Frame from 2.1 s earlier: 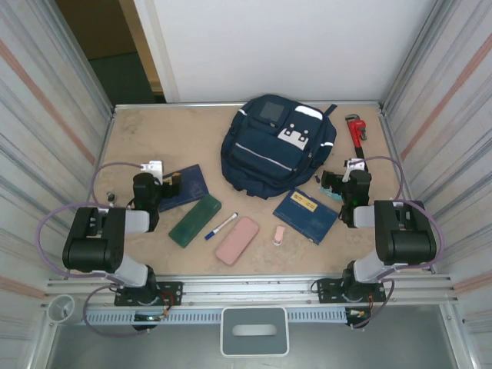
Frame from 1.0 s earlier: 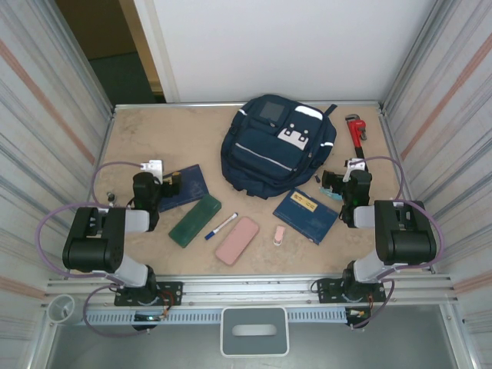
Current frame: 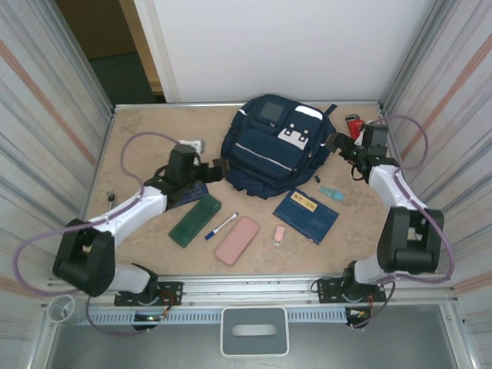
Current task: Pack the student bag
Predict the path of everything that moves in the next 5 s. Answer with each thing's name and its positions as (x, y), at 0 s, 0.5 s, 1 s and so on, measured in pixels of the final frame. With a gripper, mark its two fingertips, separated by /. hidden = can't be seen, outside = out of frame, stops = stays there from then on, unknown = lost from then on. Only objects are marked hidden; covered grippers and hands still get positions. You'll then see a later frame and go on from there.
navy backpack: (277, 145) (277, 145) (277, 145) (273, 140) (269, 139) (257, 135) (247, 132) (245, 133) (245, 133) (250, 134) (261, 136)
robot's left gripper: (199, 166)/(223, 164) (230, 182)/(253, 180) (239, 184)/(251, 181) (228, 163)/(229, 163) (223, 161)/(224, 160) (194, 151)/(208, 148) (224, 182)/(242, 190) (242, 169)/(257, 175) (248, 155)/(257, 158) (246, 159)/(246, 159) (224, 163)/(224, 164)
robot's right gripper: (332, 142)/(354, 154) (317, 151)/(330, 162) (316, 154)/(317, 155) (309, 153)/(315, 162) (304, 151)/(307, 157) (288, 141)/(289, 141) (275, 136)/(275, 136) (274, 133)/(274, 133) (274, 133)/(274, 133) (279, 136)/(279, 136) (292, 142)/(292, 142)

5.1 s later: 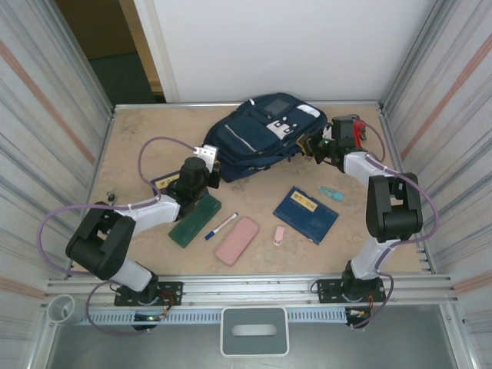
robot's left gripper: (216, 162)/(217, 163) (238, 176)/(244, 180) (238, 169)/(248, 175) (248, 171)/(253, 174) (245, 172)/(250, 176) (245, 177)/(246, 177) (244, 178)/(244, 179) (250, 181)/(250, 181) (247, 181)/(247, 181) (232, 177)/(232, 177) (240, 177)/(241, 178)
robot's right gripper: (298, 142)/(298, 142) (295, 142)/(295, 142) (294, 141)/(294, 141) (293, 140)/(293, 141) (292, 139)/(292, 140) (292, 139)/(292, 140) (294, 141)/(297, 147) (286, 156)/(295, 172) (273, 162)/(274, 164) (284, 161)/(285, 162) (289, 151)/(294, 157)

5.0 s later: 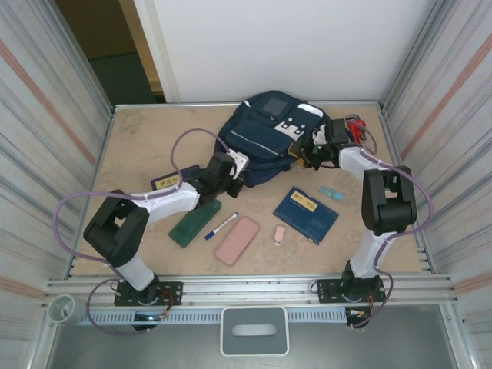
robot's left gripper: (240, 177)/(240, 178) (249, 185)/(249, 185) (236, 182)/(236, 182) (233, 180)/(233, 181) (234, 182)/(234, 182) (256, 188)/(257, 188) (249, 185)/(250, 185) (239, 182)/(239, 182) (242, 183)/(242, 183) (258, 190)/(258, 190) (256, 189)/(256, 189)
robot's right gripper: (289, 151)/(294, 157) (273, 168)/(285, 180) (286, 171)/(286, 171) (295, 164)/(295, 164) (290, 154)/(292, 156) (294, 167)/(309, 180) (294, 168)/(295, 168) (300, 161)/(301, 162) (309, 154)/(310, 155) (315, 166)/(329, 175) (307, 178)/(308, 179)

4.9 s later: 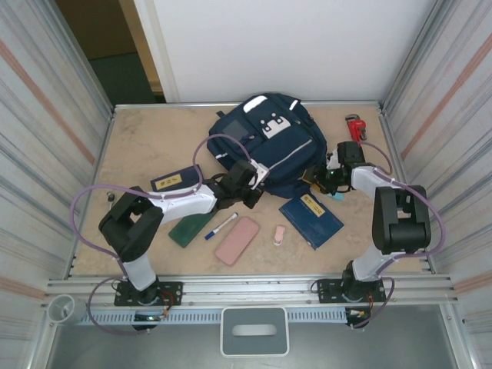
navy backpack: (271, 144) (269, 140) (267, 140) (254, 143) stops
robot's left gripper: (258, 190)/(258, 190) (238, 181)/(238, 181) (225, 176)/(226, 176) (209, 167)/(227, 174) (228, 163)/(248, 175) (251, 162)/(267, 178) (251, 151)/(267, 168) (258, 153)/(271, 172) (259, 155)/(271, 174) (266, 163)/(266, 164) (251, 137)/(252, 137)
robot's right gripper: (304, 178)/(311, 184) (309, 168)/(309, 168) (305, 167)/(305, 167) (281, 174)/(291, 179) (283, 168)/(294, 172) (290, 175)/(295, 178) (291, 178)/(292, 179) (291, 178)/(292, 179) (290, 178)/(292, 179) (289, 178)/(293, 180) (288, 179)/(303, 181)

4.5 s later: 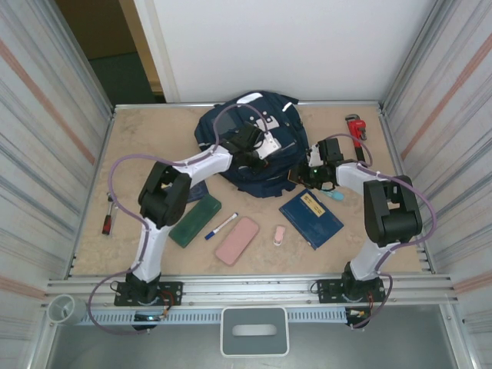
navy backpack: (254, 143) (251, 143) (248, 143) (246, 143) (246, 142) (246, 142) (246, 142) stops
blue book with yellow label: (311, 218) (311, 218) (311, 218) (311, 216) (311, 209) (313, 204) (311, 205) (307, 205) (307, 196) (311, 182) (280, 166)
robot's left gripper: (266, 163)/(266, 163) (250, 136)/(251, 136) (244, 137)/(249, 141) (242, 153)/(257, 164) (246, 179)/(262, 188) (276, 194)/(292, 201) (285, 208)/(301, 213) (283, 199)/(295, 202) (282, 199)/(295, 202) (281, 198)/(295, 203) (256, 154)/(269, 160)
robot's right gripper: (289, 178)/(294, 180) (288, 179)/(304, 182) (302, 191)/(325, 196) (287, 202)/(301, 204) (296, 185)/(303, 190) (313, 185)/(331, 196) (316, 201)/(335, 212) (311, 207)/(324, 216) (310, 204)/(315, 208) (321, 188)/(322, 189) (298, 161)/(299, 161)

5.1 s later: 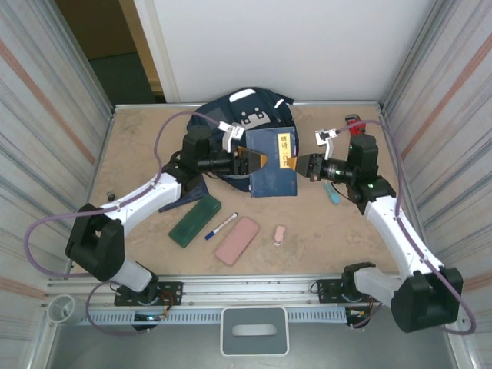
blue book with yellow label: (272, 162) (262, 148) (253, 135) (281, 136) (317, 136) (315, 144) (313, 156) (292, 158) (250, 139) (238, 136) hidden
robot's left gripper: (257, 155)/(266, 160) (248, 147)/(249, 147) (244, 136)/(245, 135) (241, 136)/(253, 137) (248, 148)/(262, 164) (252, 156)/(259, 166) (256, 155)/(256, 155) (242, 120)/(243, 120) (246, 122)/(247, 123) (250, 125)/(253, 127) (178, 154)/(199, 152)
robot's right gripper: (290, 160)/(290, 160) (280, 158)/(289, 161) (266, 150)/(269, 153) (312, 140)/(313, 141) (328, 148)/(328, 149) (325, 155)/(326, 157) (324, 163)/(325, 164) (300, 177)/(301, 178) (254, 136)/(257, 139) (281, 147)/(288, 153) (253, 175)/(268, 174)

